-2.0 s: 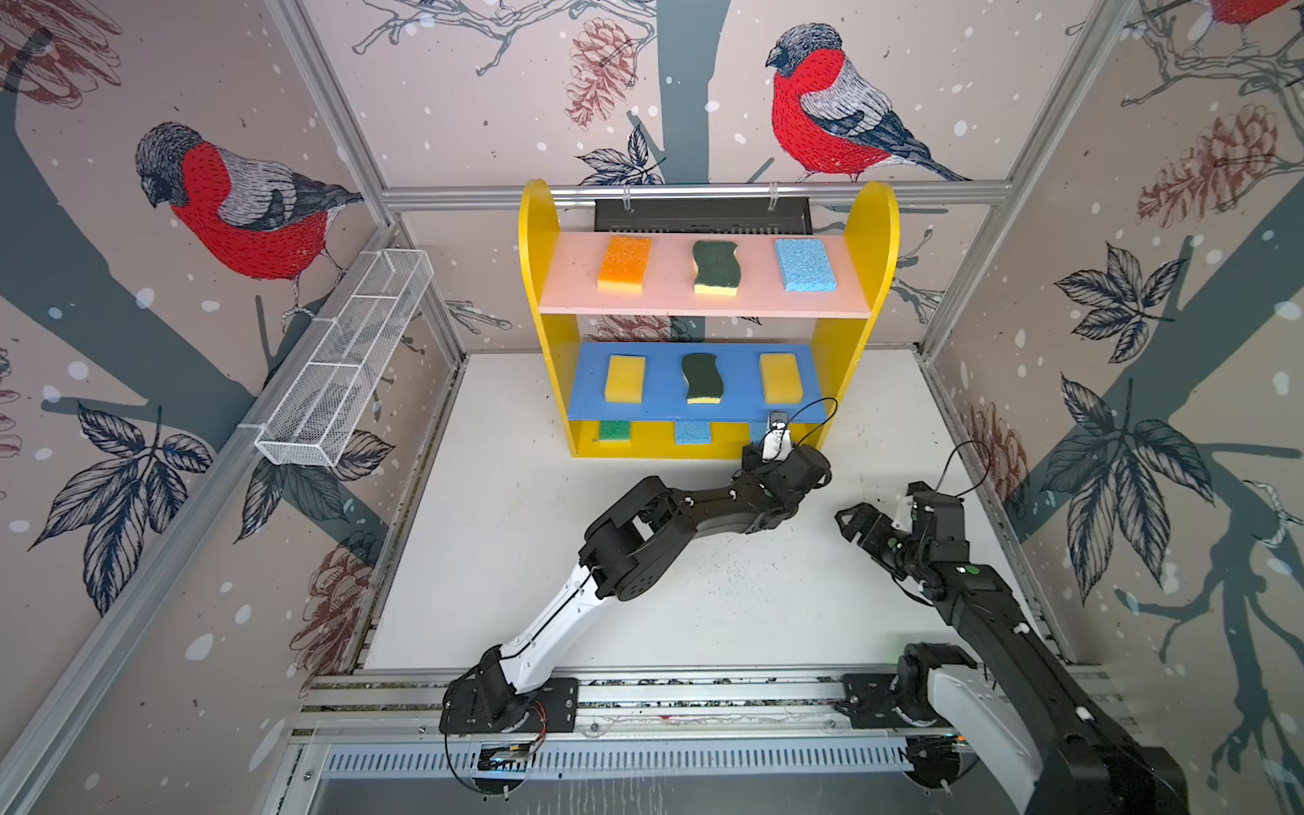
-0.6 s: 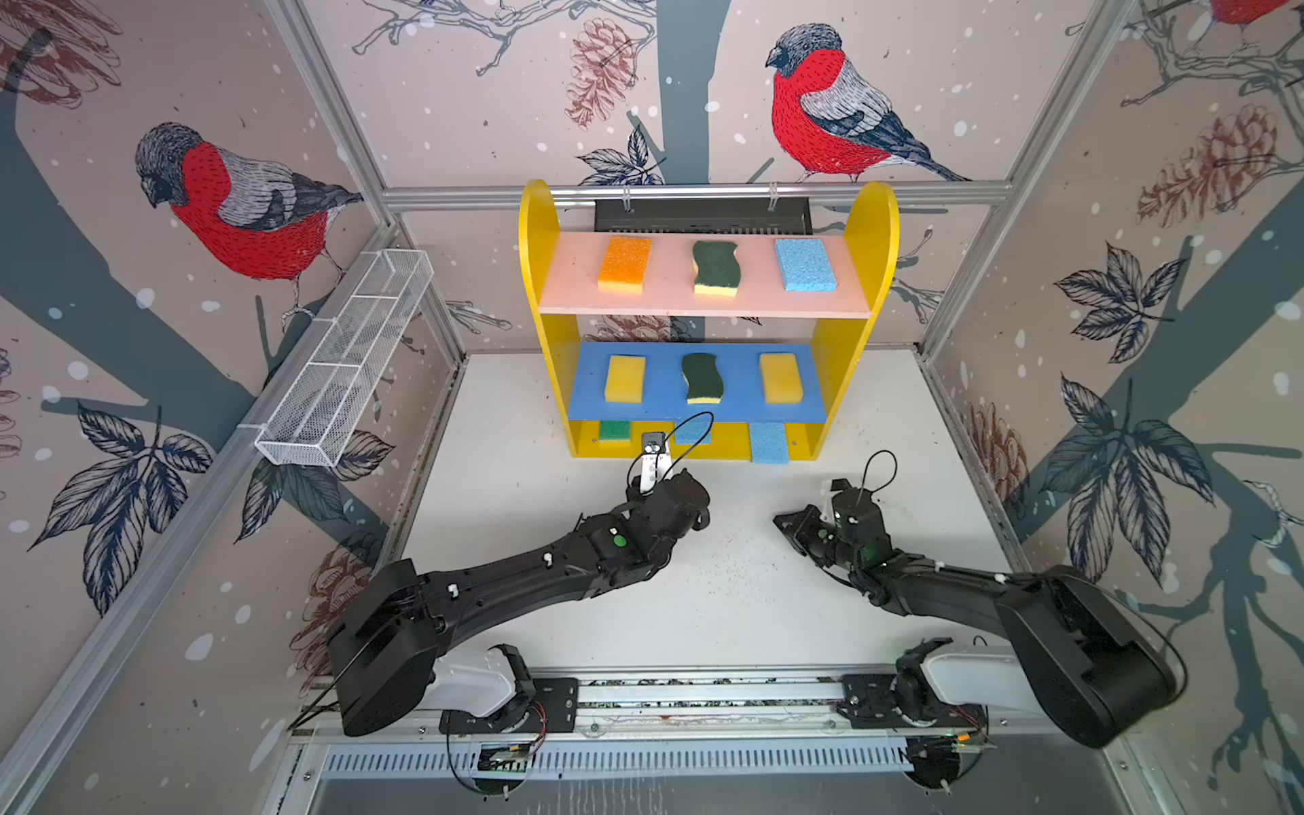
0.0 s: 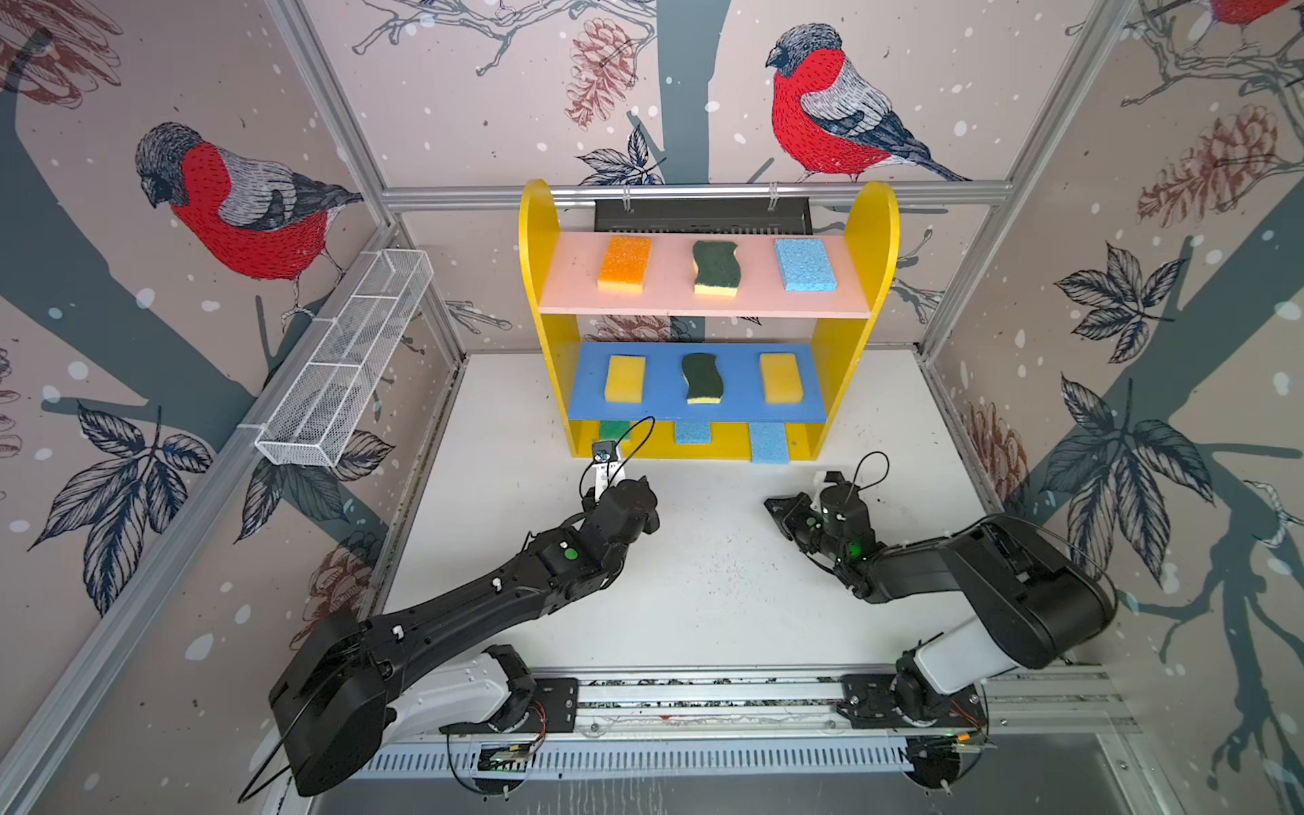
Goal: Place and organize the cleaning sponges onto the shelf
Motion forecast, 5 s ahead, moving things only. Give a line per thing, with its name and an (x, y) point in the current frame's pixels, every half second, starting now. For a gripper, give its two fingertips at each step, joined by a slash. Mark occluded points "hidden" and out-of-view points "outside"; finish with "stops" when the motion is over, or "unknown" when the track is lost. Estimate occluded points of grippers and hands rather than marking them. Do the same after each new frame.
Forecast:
robot's left gripper: (617, 482)/(645, 479) (601, 489)/(629, 484) (591, 493)/(620, 487) stops
robot's right gripper: (766, 502)/(767, 503) (763, 503)/(763, 504) (764, 486)/(765, 487) (765, 476)/(765, 477) (762, 467)/(762, 468) (763, 468)/(763, 469) (762, 463)/(762, 465) (764, 457)/(764, 459) stops

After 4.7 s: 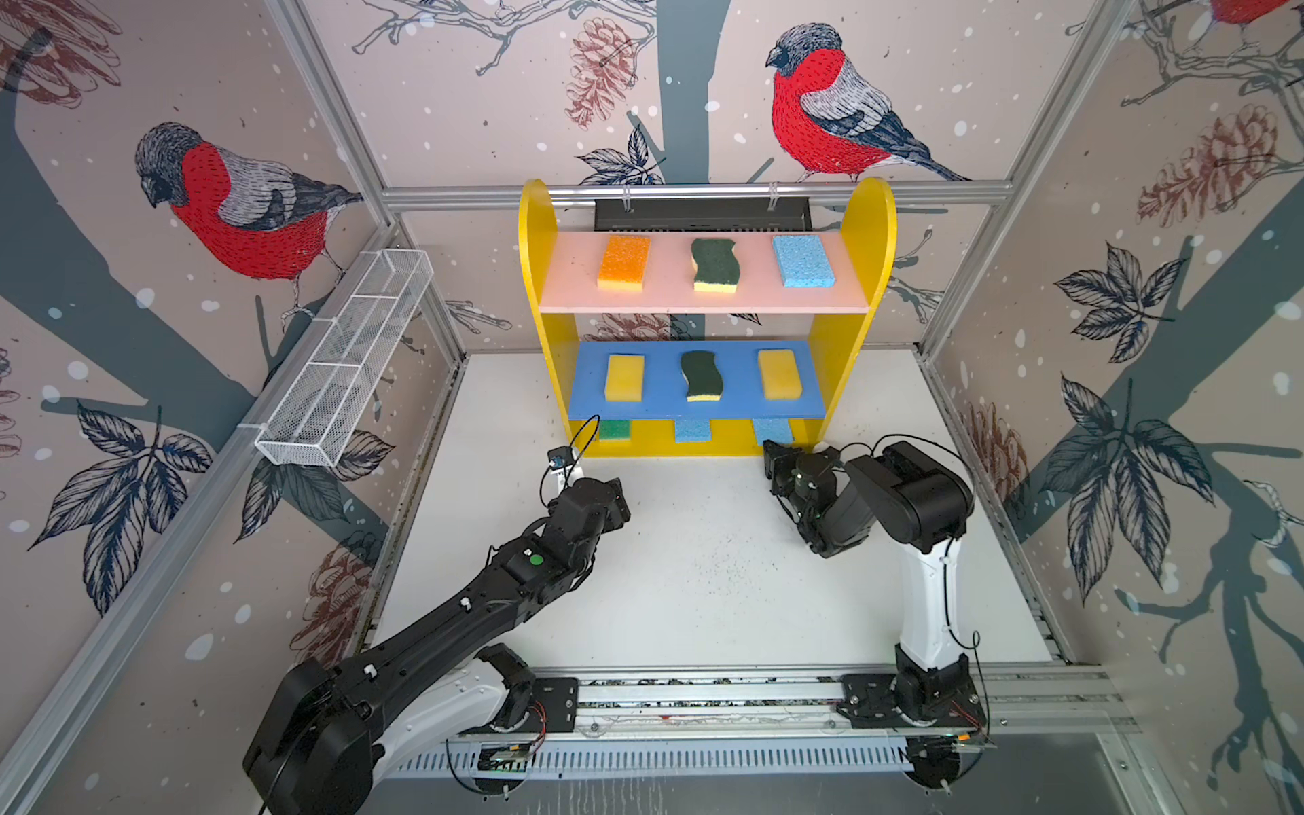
robot's left gripper: (583, 492)/(618, 482) (582, 495)/(617, 484) (582, 501)/(616, 489) (581, 502)/(615, 489) (581, 504)/(614, 490) (582, 507)/(615, 493) (581, 510)/(613, 495) (580, 512)/(613, 497) (576, 511)/(608, 496) (552, 498)/(593, 482) (533, 478)/(582, 459)
robot's right gripper: (764, 445)/(764, 447) (758, 455)/(758, 456) (764, 453)/(764, 454) (764, 446)/(764, 448) (761, 444)/(761, 445) (754, 443)/(754, 444) (753, 443)/(753, 444) (765, 465)/(765, 466) (794, 478)/(795, 480) (812, 464)/(820, 474) (866, 451)/(894, 474)

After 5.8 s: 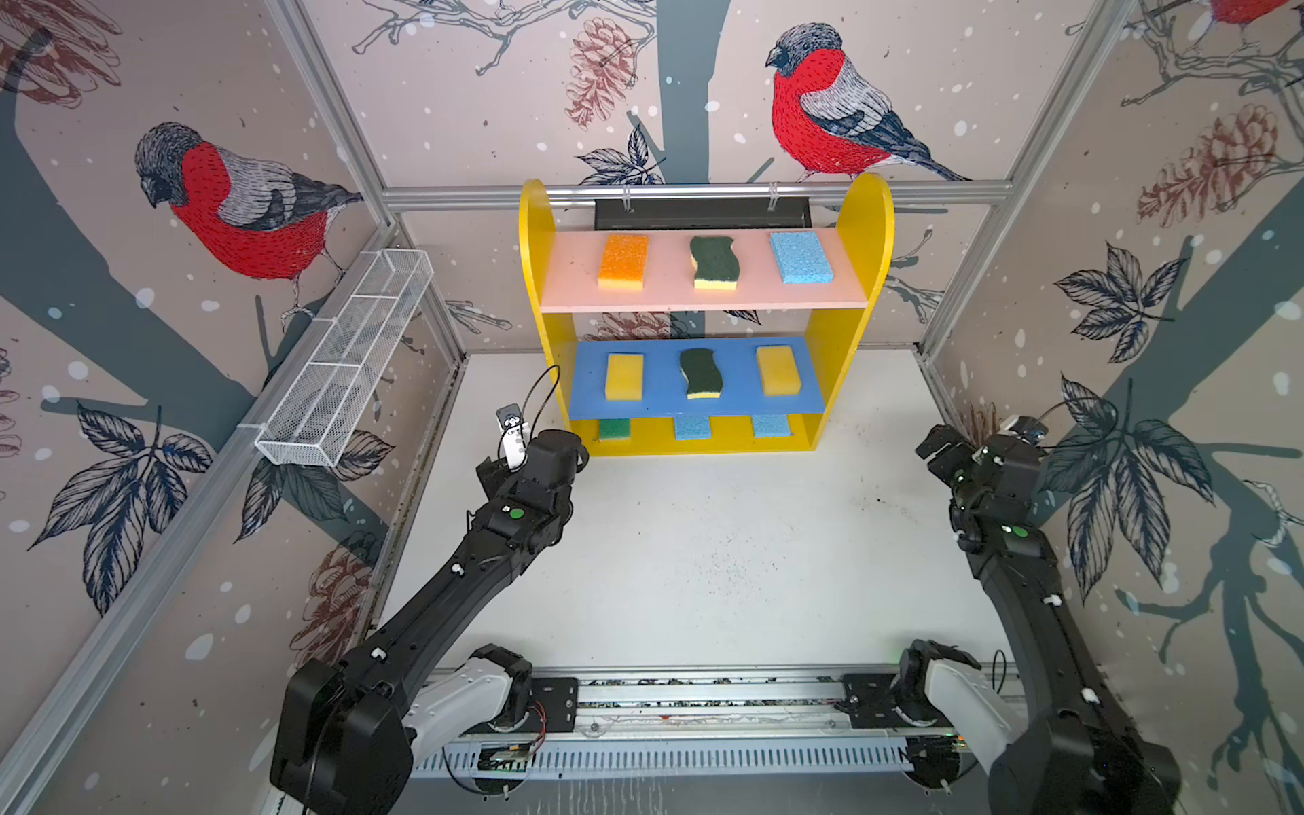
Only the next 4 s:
robot's right gripper: (936, 428)/(981, 464) (936, 433)/(981, 469) (926, 445)/(969, 479) (915, 446)/(960, 474) (878, 452)/(929, 470) (866, 452)/(918, 464) stops

